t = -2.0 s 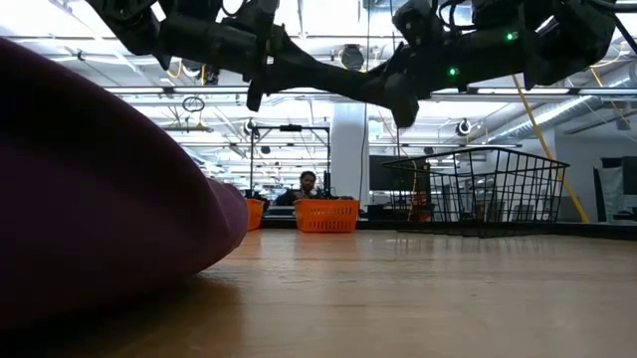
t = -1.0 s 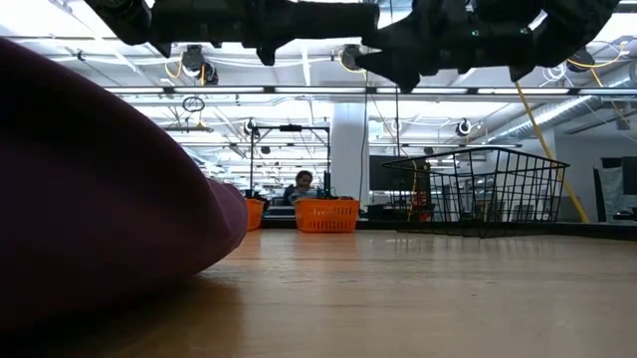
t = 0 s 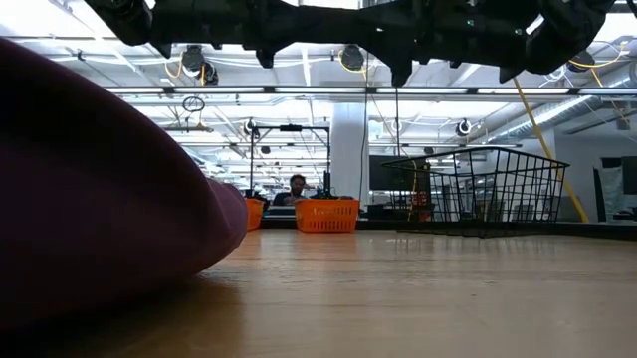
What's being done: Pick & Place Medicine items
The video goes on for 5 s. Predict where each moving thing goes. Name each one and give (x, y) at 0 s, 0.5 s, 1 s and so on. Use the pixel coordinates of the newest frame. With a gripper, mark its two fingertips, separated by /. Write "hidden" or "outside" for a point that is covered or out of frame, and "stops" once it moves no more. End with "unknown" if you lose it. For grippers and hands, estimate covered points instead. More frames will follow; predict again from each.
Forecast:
dark rolled cloth: (338, 26) (344, 67) (347, 92) (348, 93) (343, 109) (324, 139) (311, 165) (314, 191) (317, 196) (320, 202) (323, 207)
robot's left gripper: (322, 25)/(322, 22) (303, 54)/(306, 38) (320, 59)/(319, 39) (346, 106)/(345, 92) (344, 110)/(344, 107) (327, 147)/(330, 145) (315, 152)/(319, 149) (315, 193)/(319, 190) (309, 195)/(324, 185) (318, 150)/(332, 139) (264, 202)/(284, 197)
robot's right gripper: (359, 17)/(355, 31) (359, 56)/(358, 58) (366, 89)/(365, 90) (366, 91)/(366, 92) (374, 95)/(373, 99) (396, 89)/(397, 93) (393, 81)/(394, 84) (391, 75)/(392, 79) (391, 75)/(392, 80) (392, 80)/(394, 83) (393, 82)/(394, 85)

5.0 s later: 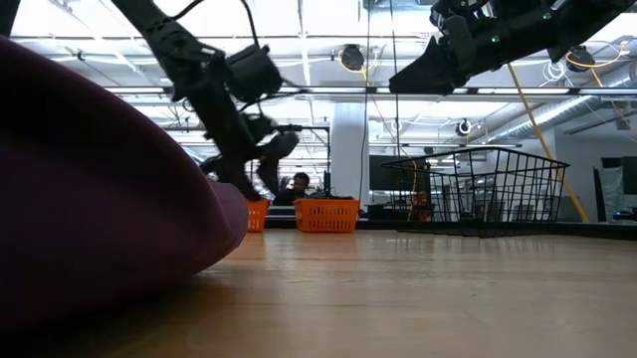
maroon folded cloth: (99, 189) (99, 189) (99, 189) (99, 189) (99, 189) (132, 180) (229, 196) (310, 218) (328, 219) (345, 220) (328, 219)
robot's left gripper: (264, 202)/(284, 197) (224, 220)/(245, 219) (245, 157)/(262, 150) (233, 30)/outside outside outside (213, 257)/(206, 264) (304, 217)/(306, 219) (309, 217)/(310, 220) (321, 246)/(322, 252) (327, 243)/(327, 248)
robot's right gripper: (393, 82)/(394, 85) (393, 82)/(394, 85) (393, 79)/(393, 83) (398, 14)/(391, 24) (402, 1)/(394, 12) outside/(394, 7) outside (427, 26)/(423, 55) (423, 162)/(451, 200) (411, 195)/(441, 223) (366, 207)/(389, 237)

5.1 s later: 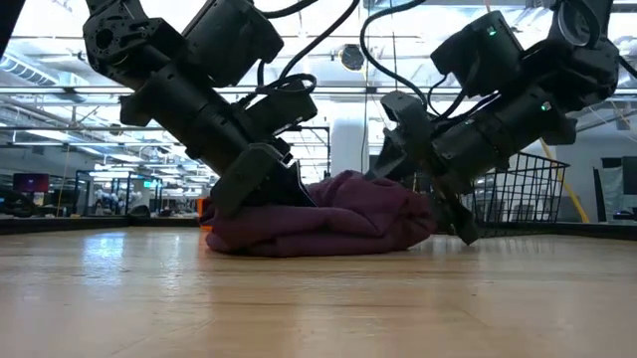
maroon folded cloth: (323, 219) (301, 206) (344, 121) (422, 76) (445, 108) (453, 155) (463, 185) (470, 193) stops
robot's left gripper: (327, 244)/(327, 249) (329, 224)/(328, 228) outside outside (297, 45)/(297, 35) (298, 49)/(298, 40) (298, 49)/(298, 40) (298, 49)/(298, 40) (298, 49)/(298, 41) outside (143, 26)/(131, 14)
robot's right gripper: (365, 203)/(385, 231) (371, 203)/(373, 206) (386, 58)/(386, 62) (445, 9)/(446, 11) (476, 63)/(477, 64) (470, 93)/(471, 94) (494, 147)/(495, 146) (490, 158)/(500, 150) (483, 123)/(505, 109) (469, 25)/(475, 46) (474, 41)/(472, 64)

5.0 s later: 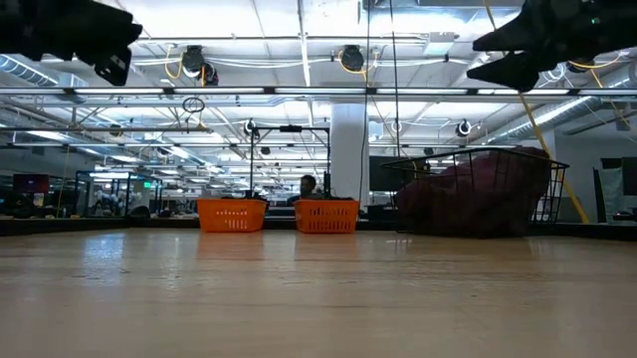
robot's left gripper: (143, 28)/(131, 16) (143, 41)/(131, 30) (144, 47)/(132, 36) (145, 52)/(133, 44) stops
robot's right gripper: (473, 42)/(471, 65) (477, 53)/(470, 78) (516, 44)/(492, 65) (552, 46)/(507, 73) stops

